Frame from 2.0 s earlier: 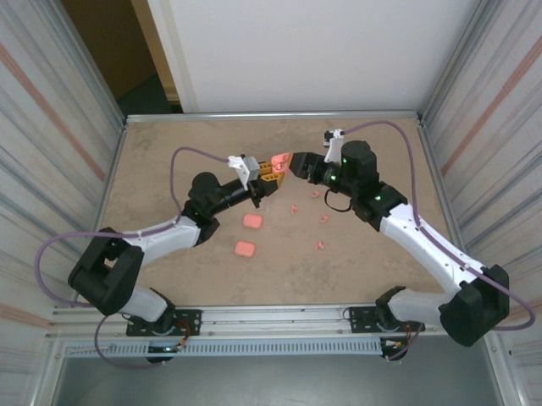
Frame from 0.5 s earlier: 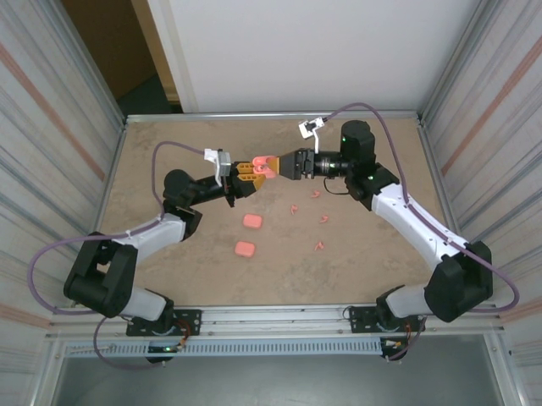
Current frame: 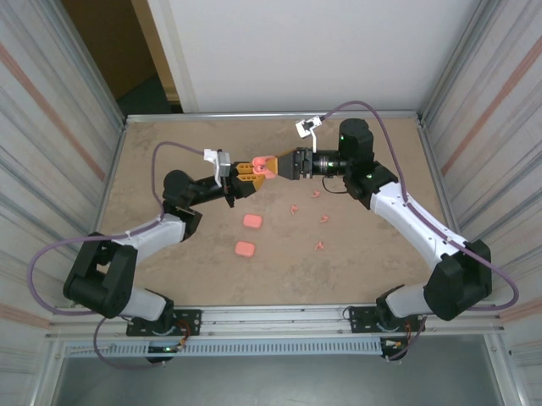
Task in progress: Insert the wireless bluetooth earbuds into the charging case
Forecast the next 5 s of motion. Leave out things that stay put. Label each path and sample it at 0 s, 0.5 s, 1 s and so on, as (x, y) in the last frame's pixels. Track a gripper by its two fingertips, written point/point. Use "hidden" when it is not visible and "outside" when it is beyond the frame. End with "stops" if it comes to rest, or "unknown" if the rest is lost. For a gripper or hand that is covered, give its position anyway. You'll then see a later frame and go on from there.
pink charging case: (265, 167) (265, 167) (264, 169) (252, 162) (239, 156) (235, 162) (237, 168) (241, 176) (245, 180) stops
robot's left gripper: (263, 172)/(264, 178) (262, 172)/(264, 177) (262, 171)/(264, 176) (252, 165)/(255, 170) (230, 157)/(234, 159) (233, 166)/(236, 166) (237, 173)/(240, 172) (235, 177)/(240, 176) (223, 181)/(234, 177) (209, 164)/(221, 163) (189, 167)/(204, 167)
robot's right gripper: (267, 165)/(273, 160) (268, 165)/(273, 160) (268, 166)/(273, 159) (301, 153)/(312, 147) (337, 153)/(359, 155) (351, 154)/(374, 159) (353, 158)/(376, 164) (352, 157)/(376, 163) (350, 160)/(375, 165) (301, 187)/(323, 171) (267, 207)/(280, 181)

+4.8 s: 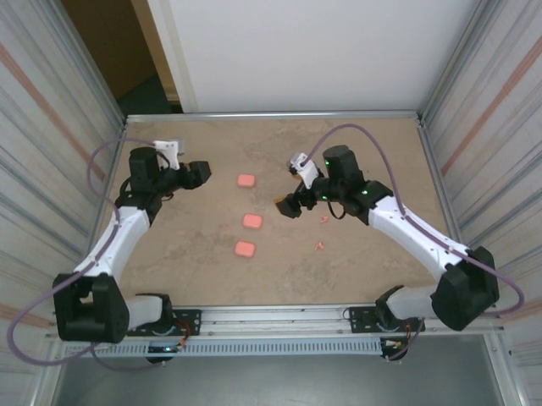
pink charging case: (252, 221) (252, 221) (252, 221) (252, 221) (252, 221) (253, 216) (262, 194) (271, 172) (278, 170) (283, 168) (283, 168)
robot's left gripper: (196, 166)/(210, 166) (180, 172)/(197, 172) (179, 173)/(196, 173) (179, 174)/(197, 174) (180, 175)/(197, 174) (181, 175)/(198, 175) (191, 168)/(207, 169) (225, 155)/(233, 160) (258, 163)/(264, 170) (275, 171)/(279, 176) (279, 174)/(282, 178)
robot's right gripper: (276, 201)/(292, 177) (258, 221)/(265, 194) (257, 227)/(260, 204) (255, 231)/(257, 212) (255, 232)/(257, 216) (254, 227)/(256, 216) (264, 206)/(267, 195) (277, 180)/(281, 168) (286, 179)/(291, 165) stops

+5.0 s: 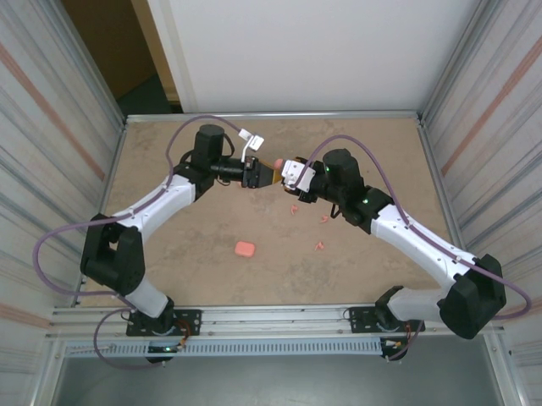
pink charging case: (283, 168) (282, 168) (282, 167) (273, 162) (263, 158) (264, 157) (263, 156) (264, 154) (263, 154) (257, 160) (249, 163)
robot's left gripper: (279, 174)/(282, 178) (280, 175)/(282, 178) (281, 175)/(282, 176) (268, 165)/(270, 168) (262, 162)/(264, 166) (263, 160)/(265, 165) (262, 158)/(264, 164) (262, 158)/(264, 163) (263, 159)/(265, 164) (256, 166)/(258, 172) (247, 170)/(250, 176)
robot's right gripper: (286, 179)/(291, 166) (284, 180)/(289, 167) (284, 182)/(293, 161) (292, 180)/(312, 154) (277, 165)/(293, 145) (269, 158)/(281, 141) (271, 152)/(283, 138) (271, 147)/(283, 133) (274, 139)/(287, 126) (308, 140)/(326, 134) (309, 176)/(324, 175)

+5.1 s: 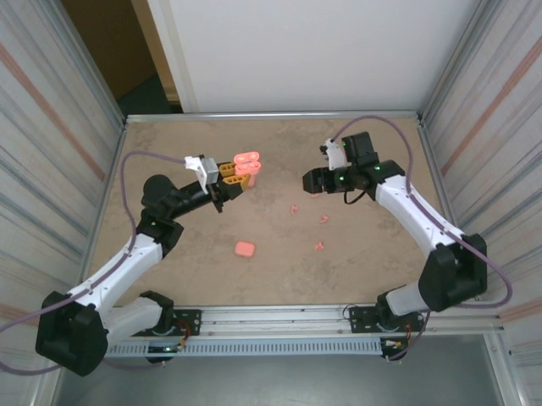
pink earbud: (294, 209) (294, 209) (294, 209) (294, 209) (294, 209) hidden hidden hidden hidden (288, 164) (265, 164)
robot's right gripper: (304, 184)/(318, 182) (288, 197)/(300, 194) (284, 203)/(293, 200) (285, 206)/(294, 204) (287, 208)/(295, 206) (290, 211)/(296, 208) (291, 211)/(296, 209) (293, 210)/(296, 208) (293, 184)/(296, 182) (290, 160)/(294, 157) (266, 162)/(269, 158)

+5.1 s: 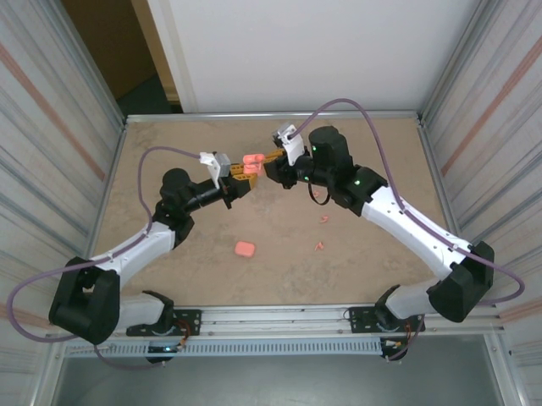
pink earbud: (260, 165) (252, 162) (249, 163) (248, 167) (249, 167) (257, 167) stops
robot's right gripper: (263, 162)/(267, 159) (254, 157)/(258, 153) (252, 159)/(255, 156) (250, 165)/(254, 160) (247, 166)/(254, 158) (256, 155)/(270, 143) (293, 151)/(310, 145) (328, 171)/(345, 174) (325, 202)/(343, 204) (319, 211)/(334, 211) (318, 218)/(333, 216)

